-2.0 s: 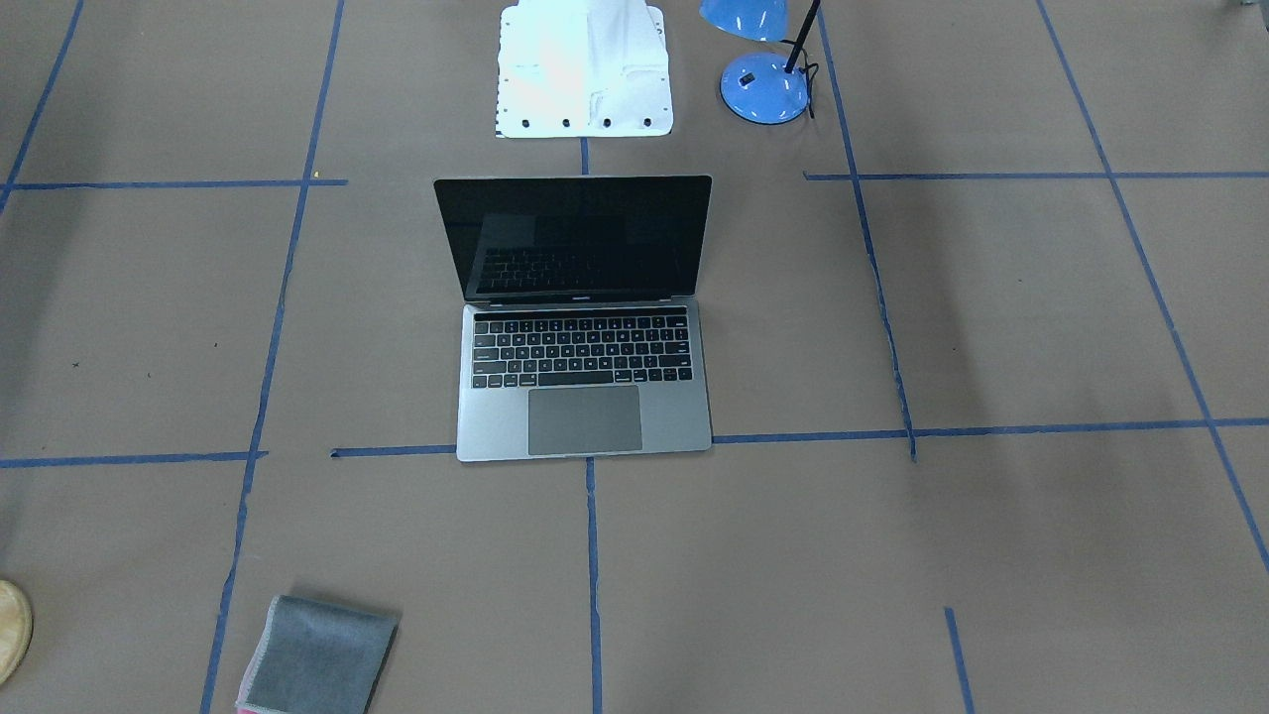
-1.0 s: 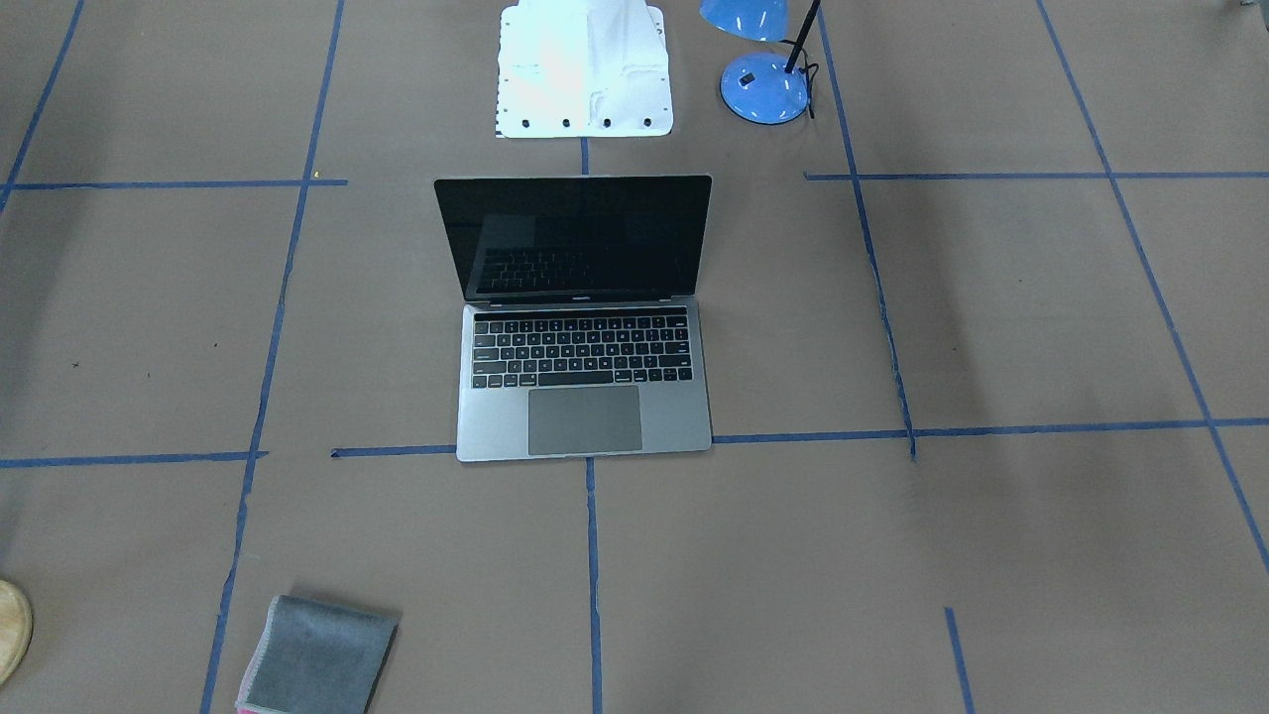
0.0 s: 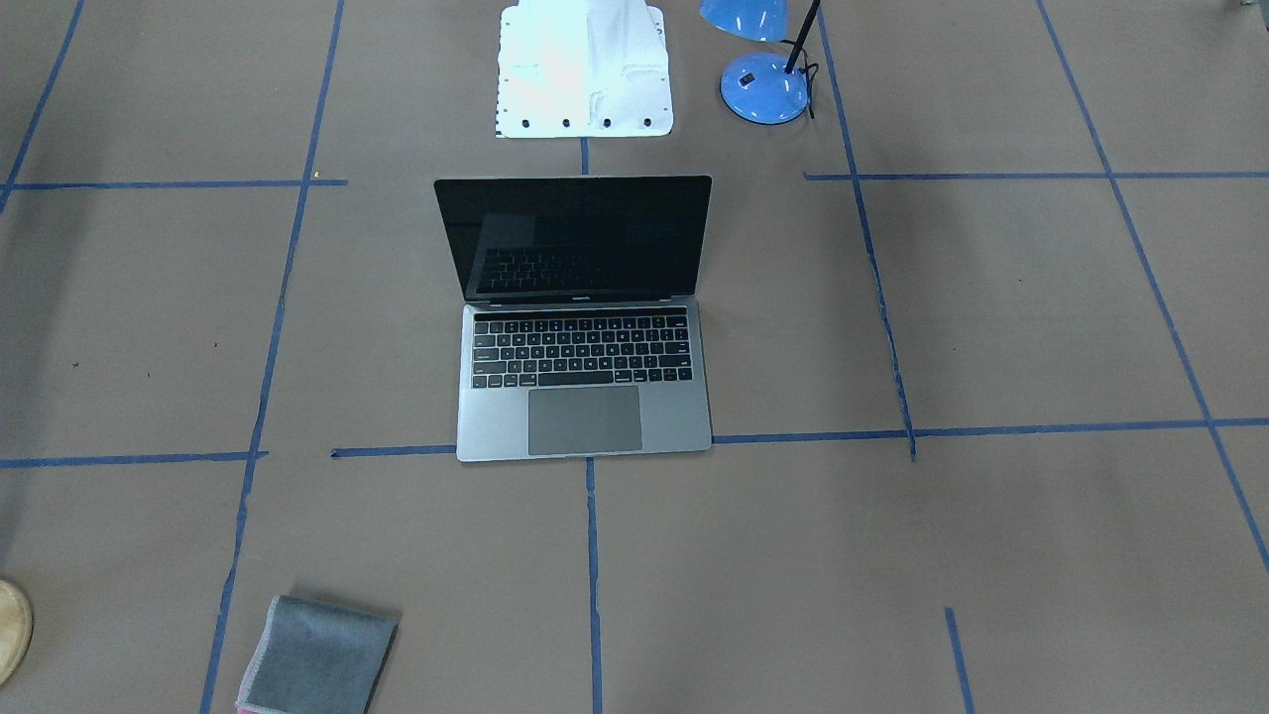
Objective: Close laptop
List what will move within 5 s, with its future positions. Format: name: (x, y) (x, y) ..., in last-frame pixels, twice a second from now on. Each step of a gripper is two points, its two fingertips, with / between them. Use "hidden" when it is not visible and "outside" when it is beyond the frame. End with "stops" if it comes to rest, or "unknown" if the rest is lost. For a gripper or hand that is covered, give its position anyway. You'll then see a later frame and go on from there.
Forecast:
silver laptop: (579, 319) (579, 319) (579, 319) (579, 319) (579, 319) (579, 320) (579, 321) (579, 323) (580, 341) (581, 365) (582, 377)
robot's left gripper: outside outside/(1218, 208) (1010, 156)/(942, 144) (804, 109)/(731, 97) (697, 93)/(630, 82) (658, 105)/(611, 99) (630, 131)/(629, 131) (643, 168)/(642, 167) (660, 210)/(660, 210) (656, 290)/(655, 290) (663, 343)/(662, 343)
robot's right gripper: outside outside outside (249, 145)/(168, 153) (466, 128)/(393, 130) (506, 118)/(458, 120) (488, 134)/(488, 134) (487, 179)/(487, 179) (476, 248)/(476, 248) (459, 303)/(459, 303) (479, 358)/(479, 358)

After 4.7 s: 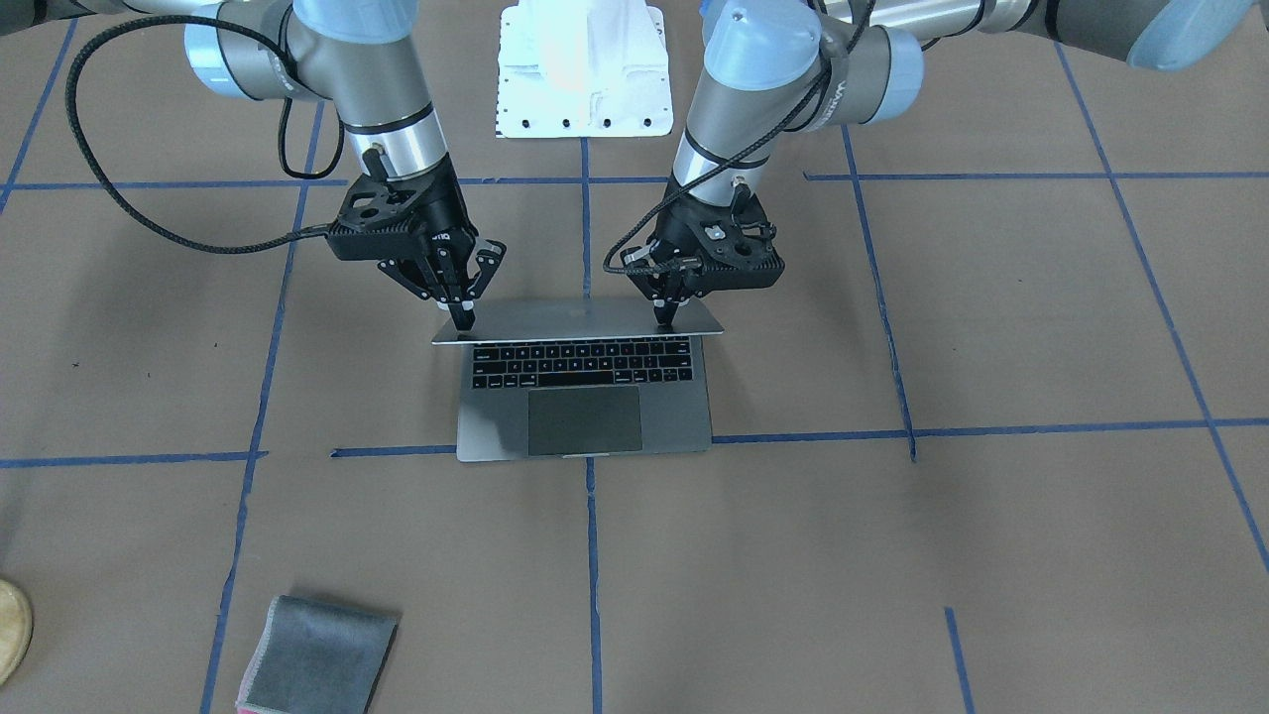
robot's left gripper: (661, 321)/(660, 321) (662, 365)/(661, 365) (670, 411)/(670, 411) (678, 426)/(677, 426) (679, 429)/(678, 429) (809, 406)/(770, 410) (1074, 371)/(998, 366) outside/(1242, 312) outside outside outside
robot's right gripper: (463, 329)/(463, 329) (489, 376)/(489, 376) (479, 390)/(479, 390) (459, 395)/(459, 395) (447, 392)/(446, 392) (351, 368)/(294, 370) (94, 312)/outside outside outside outside outside

